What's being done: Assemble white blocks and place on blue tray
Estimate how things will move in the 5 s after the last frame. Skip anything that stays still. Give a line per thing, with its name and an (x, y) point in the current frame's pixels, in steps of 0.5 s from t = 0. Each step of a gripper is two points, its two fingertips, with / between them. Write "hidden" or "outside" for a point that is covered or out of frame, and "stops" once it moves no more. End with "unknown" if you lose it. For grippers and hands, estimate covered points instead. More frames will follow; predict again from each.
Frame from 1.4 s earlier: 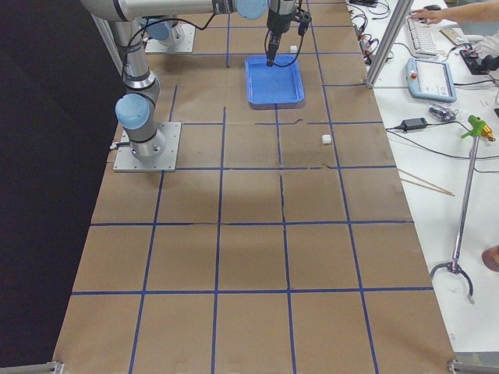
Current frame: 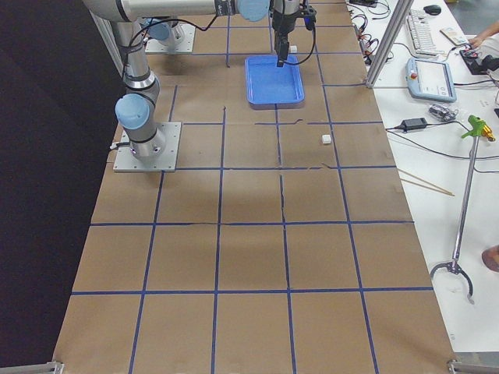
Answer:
small white block: (293, 49) (293, 49) (293, 49) (293, 49) hidden hidden hidden hidden (293, 43) (286, 52) (280, 62)
robot's left gripper: (283, 10)/(271, 18) (300, 19)/(285, 25) (312, 29)/(296, 33) (313, 37)/(296, 37) (309, 44)/(293, 42) (302, 48)/(287, 45) (298, 49)/(289, 48) (297, 47)/(291, 46) (294, 39)/(288, 39) (286, 49)/(279, 48) (280, 60)/(274, 60)
robot's right gripper: (277, 51)/(279, 67) (275, 56)/(287, 70) (281, 72)/(302, 82) (300, 93)/(324, 99) (333, 107)/(358, 106) (333, 115)/(356, 113) (327, 124)/(348, 123) (320, 131)/(340, 131) (319, 135)/(338, 134) (320, 138)/(340, 136) (316, 138)/(335, 137)

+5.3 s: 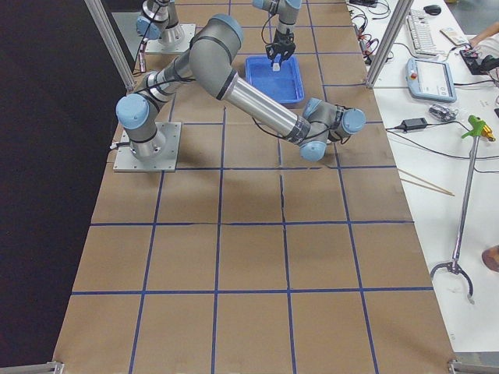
small white block: (276, 67) (273, 72) (270, 76) (270, 76) (270, 76) (270, 76) (270, 76) hidden hidden hidden hidden
small white block: hidden hidden hidden hidden (330, 135) (327, 123) (312, 115) (300, 103) (293, 90) (287, 86) (282, 82)
robot's left gripper: (278, 67)/(272, 66) (275, 73)/(269, 73) (273, 75)/(266, 75) (275, 75)/(264, 74) (278, 70)/(264, 70) (278, 56)/(261, 57) (274, 36)/(257, 37) (268, 26)/(252, 26) stops
robot's right gripper: (316, 138)/(336, 137) (319, 139)/(332, 138) (321, 139)/(332, 138) (324, 138)/(331, 138) (327, 134)/(334, 134) (324, 122)/(332, 122) (307, 113)/(315, 113) (295, 102)/(303, 103) (290, 87)/(297, 88) (285, 83)/(292, 84) (279, 81)/(286, 82)

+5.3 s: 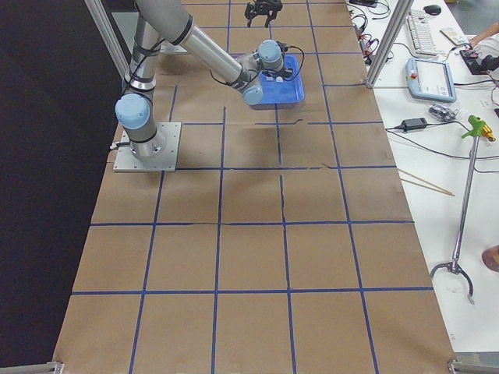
small white block: (279, 79) (274, 81) (271, 82) stops
robot's left gripper: (264, 28)/(248, 28) (264, 29)/(248, 28) (263, 29)/(247, 28) (264, 24)/(248, 25) (265, 14)/(253, 19) (269, 2)/(262, 10) outside/(266, 3) outside stops
robot's right gripper: (276, 78)/(283, 78) (270, 80)/(277, 79) (267, 83)/(273, 83) stops

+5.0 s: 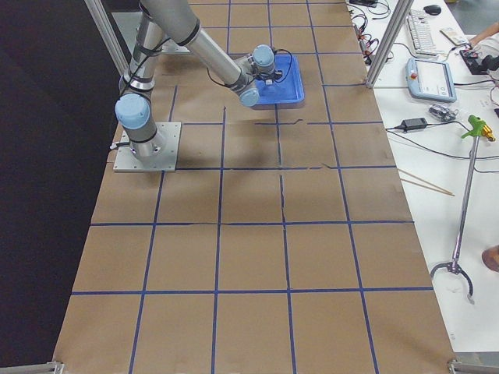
robot's right gripper: (266, 81)/(272, 81) (265, 81)/(272, 81) (264, 81)/(273, 81) (264, 81)/(273, 81) (261, 79)/(277, 80) (261, 74)/(279, 76) (262, 68)/(280, 73) (266, 65)/(283, 75) (273, 60)/(283, 75) (274, 50)/(277, 66) (274, 49)/(273, 65)

